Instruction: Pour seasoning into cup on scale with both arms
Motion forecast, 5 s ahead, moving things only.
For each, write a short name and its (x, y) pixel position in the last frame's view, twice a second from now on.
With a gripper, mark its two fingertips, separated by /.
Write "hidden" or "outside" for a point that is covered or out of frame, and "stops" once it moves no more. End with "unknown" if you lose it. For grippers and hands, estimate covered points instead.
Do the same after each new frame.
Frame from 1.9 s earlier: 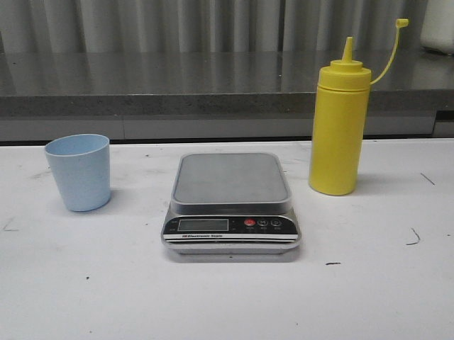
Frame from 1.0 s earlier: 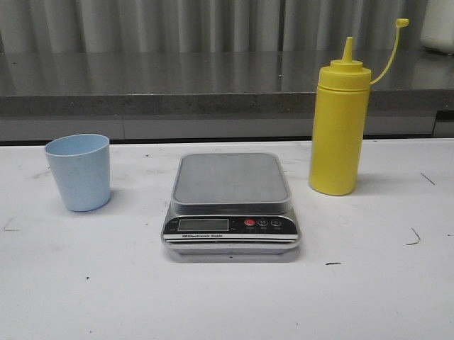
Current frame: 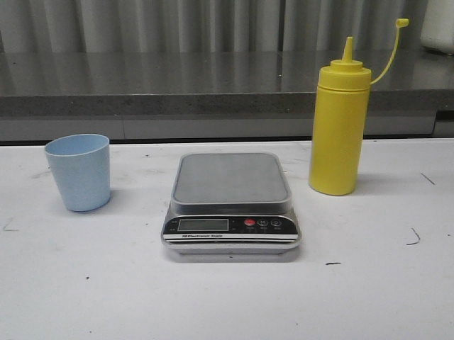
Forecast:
light blue plastic cup: (79, 172) (79, 172) (79, 172) (79, 172) (79, 172) (86, 163) (125, 107) (165, 105) (206, 131) (226, 142) (226, 142)
robot's left gripper: outside outside outside outside/(18, 108) (35, 157)/(73, 159) (58, 172)/(69, 172) (77, 95)/(79, 95) (193, 106)/(195, 107) (207, 138)/(209, 139) (193, 128)/(220, 130) (106, 37)/(139, 38)

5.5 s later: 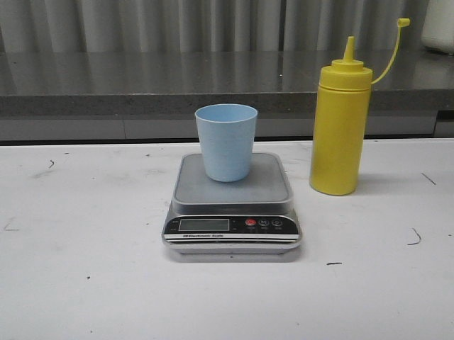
yellow squeeze bottle: (340, 125) (340, 125) (340, 125) (340, 125) (340, 125) (340, 125) (341, 122) (350, 86) (360, 40) (367, 4) (352, 19)
robot's right gripper: outside outside (398, 93)/outside (350, 134)/(401, 128) (324, 137)/(371, 132) (308, 135)/(351, 132) (297, 144)/(335, 144) (304, 131)/(336, 124) (323, 66)/(346, 39) (350, 29)/(367, 3) (349, 59)/(346, 23)

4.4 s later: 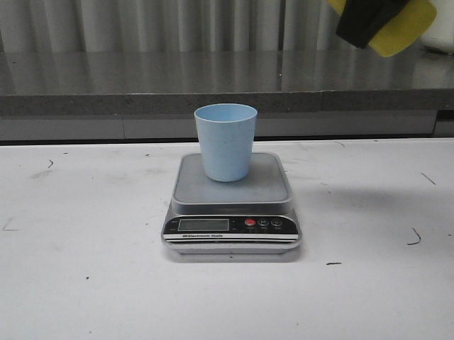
yellow squeeze bottle: (369, 1) (354, 17) (339, 32) (322, 35) (309, 32) (362, 56) (390, 90) (385, 116) (377, 124) (377, 127) (379, 128)
robot's right gripper: (340, 27)/(358, 3) (353, 53)/(353, 17) (349, 58)/(336, 24) (331, 39)/(314, 5) (321, 43)/(308, 8) (354, 84)/(375, 54) (367, 132)/(399, 121) (339, 146)/(368, 139) (328, 154)/(357, 146) (333, 158)/(370, 150) (381, 155)/(430, 146)

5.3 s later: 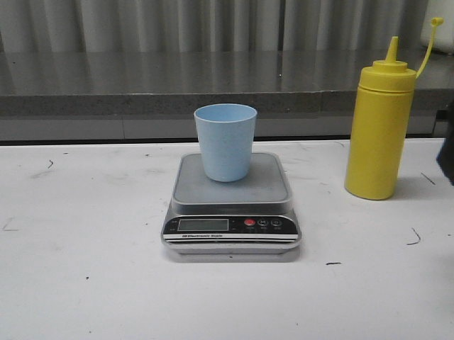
robot's right gripper: (440, 151)/outside outside outside stops

